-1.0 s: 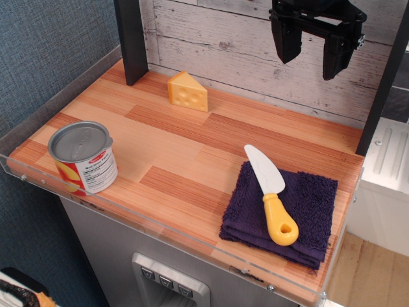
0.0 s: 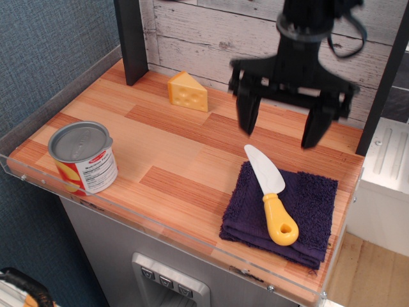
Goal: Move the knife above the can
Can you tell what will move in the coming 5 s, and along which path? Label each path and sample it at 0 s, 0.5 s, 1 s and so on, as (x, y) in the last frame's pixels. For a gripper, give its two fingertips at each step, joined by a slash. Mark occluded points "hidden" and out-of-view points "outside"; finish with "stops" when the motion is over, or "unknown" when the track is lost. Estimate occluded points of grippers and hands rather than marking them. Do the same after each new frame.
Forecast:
toy knife with yellow handle: (272, 195) (272, 195) (272, 195) (267, 197) (265, 197) (239, 160) (214, 122) (184, 121) (156, 136) (150, 144) (150, 144)
black robot gripper: (247, 134)/(307, 148) (237, 183)/(295, 187) (242, 214)/(300, 214) (246, 226)/(290, 226) (249, 225)/(281, 224) (229, 188)/(259, 182) (210, 150)/(238, 139) (183, 145)/(205, 133) (159, 155)/(179, 143) (154, 157)/(178, 141) (152, 156)/(189, 136)

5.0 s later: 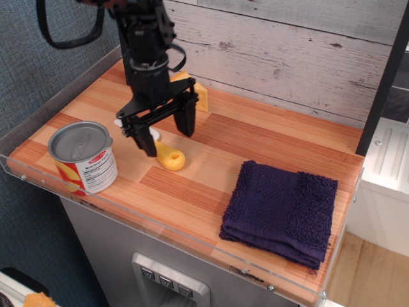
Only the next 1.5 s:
black robot gripper: (152, 156)/(189, 136) (162, 129)/(209, 115) (155, 81)/(203, 79) (153, 61)/(191, 68)

